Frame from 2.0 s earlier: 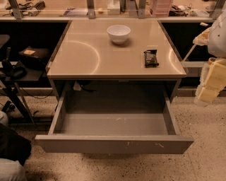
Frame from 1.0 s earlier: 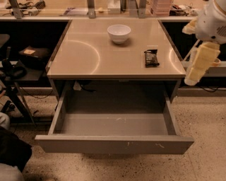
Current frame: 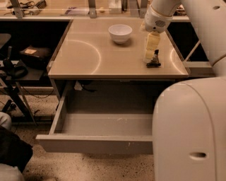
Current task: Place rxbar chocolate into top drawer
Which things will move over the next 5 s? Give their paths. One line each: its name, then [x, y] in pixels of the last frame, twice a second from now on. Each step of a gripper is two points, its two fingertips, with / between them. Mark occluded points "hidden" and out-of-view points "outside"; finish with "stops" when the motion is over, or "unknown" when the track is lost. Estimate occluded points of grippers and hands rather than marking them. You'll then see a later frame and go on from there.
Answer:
robot gripper: [147, 61]/[145, 52] [148, 55]/[146, 46] [156, 56]/[152, 45] [157, 59]/[153, 48] [159, 63]/[154, 51] [155, 68]/[151, 55] [153, 71]/[149, 58] [153, 71]/[149, 58] [152, 70]/[149, 57] [152, 68]/[150, 57] [151, 66]/[151, 55]

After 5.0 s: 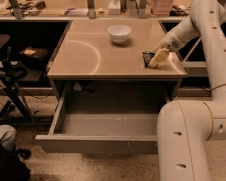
black rxbar chocolate bar: [150, 59] [174, 54] [212, 40] [221, 34] [223, 42] [218, 60] [198, 92] [196, 98] [180, 107] [159, 118] [137, 128]
robot gripper: [151, 66]/[151, 55] [174, 61]/[177, 49] [209, 51]/[217, 34] [218, 45]/[225, 28] [221, 54]/[225, 36] [218, 73]/[221, 53] [200, 105]/[204, 83] [197, 109]/[201, 88] [183, 117]/[185, 97] [161, 127]/[163, 109] [140, 136]/[140, 120]

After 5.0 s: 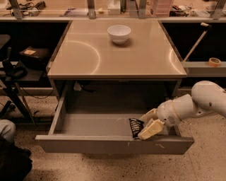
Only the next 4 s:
black rxbar chocolate bar: [137, 128] [140, 119] [143, 110] [145, 106] [146, 113] [131, 118] [119, 117] stops
robot gripper: [140, 136]/[140, 120] [141, 128]/[144, 111] [141, 119]/[148, 103] [142, 116]/[151, 99] [143, 123]/[153, 106] [128, 127]/[137, 110] [115, 126]/[125, 110] stops

